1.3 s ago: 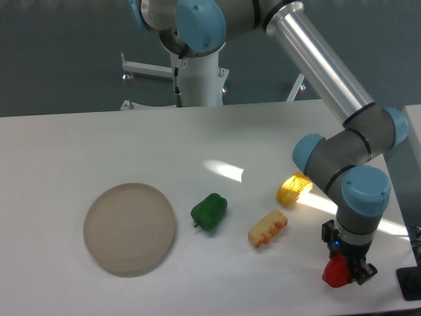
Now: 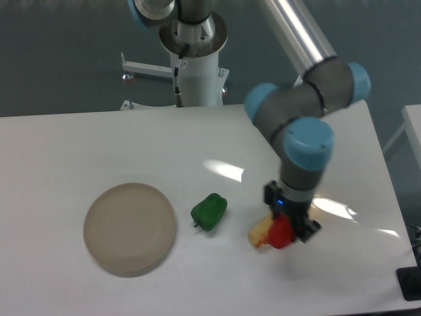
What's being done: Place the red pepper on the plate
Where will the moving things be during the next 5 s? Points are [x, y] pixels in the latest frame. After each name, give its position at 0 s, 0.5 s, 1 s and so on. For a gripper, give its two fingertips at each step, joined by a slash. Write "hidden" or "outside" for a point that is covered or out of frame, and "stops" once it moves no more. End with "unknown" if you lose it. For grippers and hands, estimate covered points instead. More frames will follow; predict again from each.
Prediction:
red bell pepper: [282, 231] [216, 212] [183, 210] [158, 212] [142, 214] [137, 215] stops
gripper: [291, 233]/[279, 220] [224, 211]/[211, 200] [176, 208]/[161, 199] [162, 211]/[148, 203] [151, 216]/[137, 207] [147, 217]/[134, 208] [145, 217]/[132, 208] [144, 217]/[131, 208] [144, 218]/[131, 209] [146, 219]/[128, 206] [149, 221]/[123, 202]

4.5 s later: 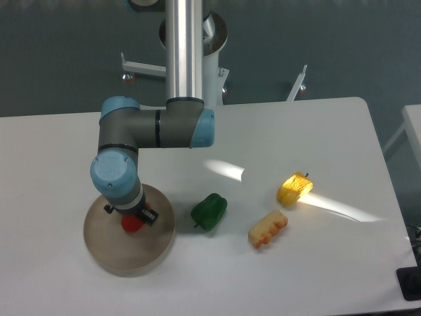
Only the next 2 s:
gripper: [146, 219]/[128, 206] [149, 221]/[123, 202] [145, 213]/[117, 193] [174, 195]/[146, 173] [237, 195]/[209, 170]

